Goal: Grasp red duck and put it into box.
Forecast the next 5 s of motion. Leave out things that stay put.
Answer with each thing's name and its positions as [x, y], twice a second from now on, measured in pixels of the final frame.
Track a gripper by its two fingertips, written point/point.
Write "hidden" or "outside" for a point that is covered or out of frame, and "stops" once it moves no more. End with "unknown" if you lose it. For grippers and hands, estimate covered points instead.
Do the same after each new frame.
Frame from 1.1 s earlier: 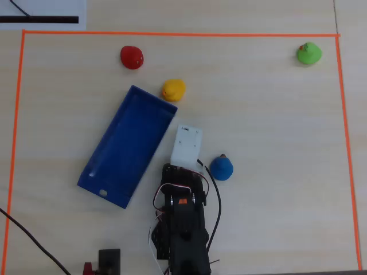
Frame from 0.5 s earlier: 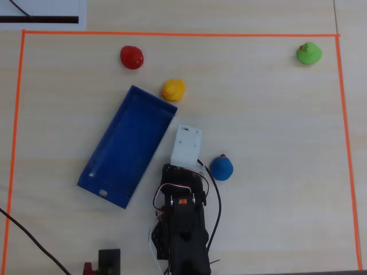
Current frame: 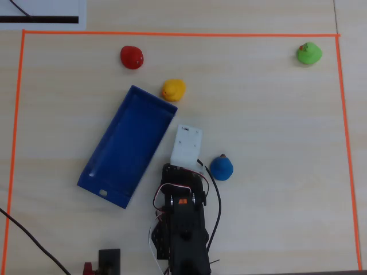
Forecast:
black robot gripper: [178, 174]/[182, 175] [179, 174]/[183, 175] [173, 166]/[180, 168] [145, 124]/[165, 127] [116, 83]/[149, 87] [110, 59]/[146, 64] [118, 55]/[151, 61] [121, 54]/[148, 60] [136, 58]/[150, 61] [134, 103]/[147, 107] [131, 148]/[144, 152]

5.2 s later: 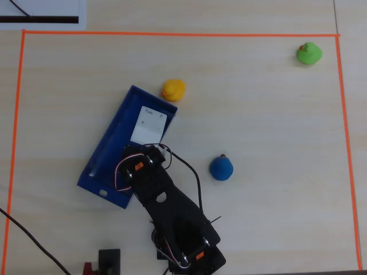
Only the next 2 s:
black robot gripper: [130, 166]/[143, 170] [143, 136]/[160, 142] [174, 131]/[183, 134] [185, 144]/[189, 146] [184, 167]/[188, 168]

